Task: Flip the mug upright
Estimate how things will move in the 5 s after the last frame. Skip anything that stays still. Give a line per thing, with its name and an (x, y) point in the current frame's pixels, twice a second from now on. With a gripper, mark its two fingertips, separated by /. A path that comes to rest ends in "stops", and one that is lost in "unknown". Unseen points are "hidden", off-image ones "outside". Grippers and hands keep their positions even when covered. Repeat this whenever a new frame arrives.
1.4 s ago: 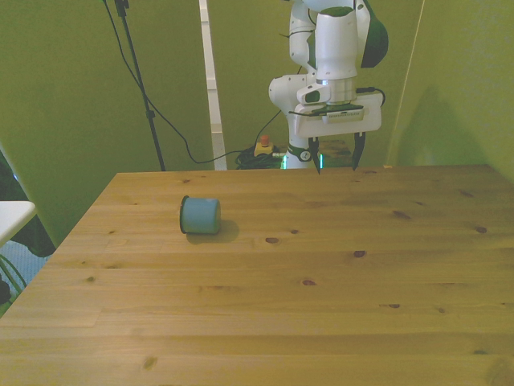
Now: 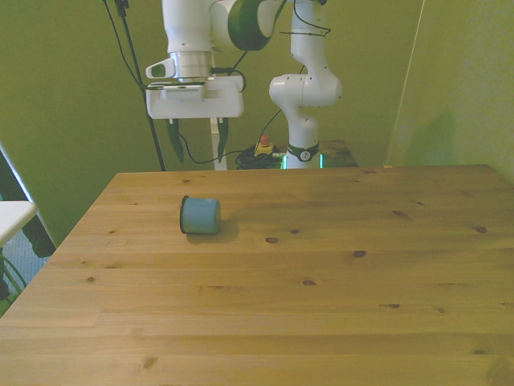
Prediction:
blue enamel mug: (200, 216) (200, 216) (200, 216) (200, 216) (202, 216) (202, 216) (202, 216) (204, 218) (216, 217) (227, 217) (226, 218)
gripper: (187, 160)/(221, 160) (160, 175)/(195, 171) (158, 197)/(188, 184) (171, 209)/(198, 189) (193, 208)/(214, 182) (204, 212)/(223, 185) (206, 213)/(225, 186) (204, 214)/(223, 187) (207, 210)/(220, 191) (217, 203)/(219, 200) (218, 201)/(218, 201)

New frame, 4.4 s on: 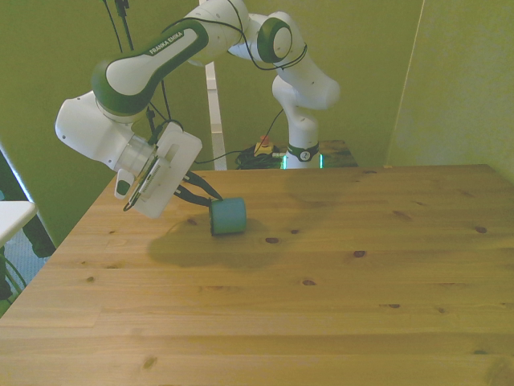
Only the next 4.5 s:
blue enamel mug: (227, 216) (225, 220) (231, 212) (238, 204) (243, 214) (241, 227) (236, 234) (227, 235) (220, 239) (220, 239)
gripper: (214, 206)/(219, 198) (218, 201)/(219, 201) (214, 190)/(214, 190) (236, 170)/(236, 170) (258, 194)/(258, 194) (256, 215)/(256, 215) (250, 219)/(250, 219) (242, 215)/(242, 215) (224, 211)/(235, 211) (211, 173)/(241, 172)

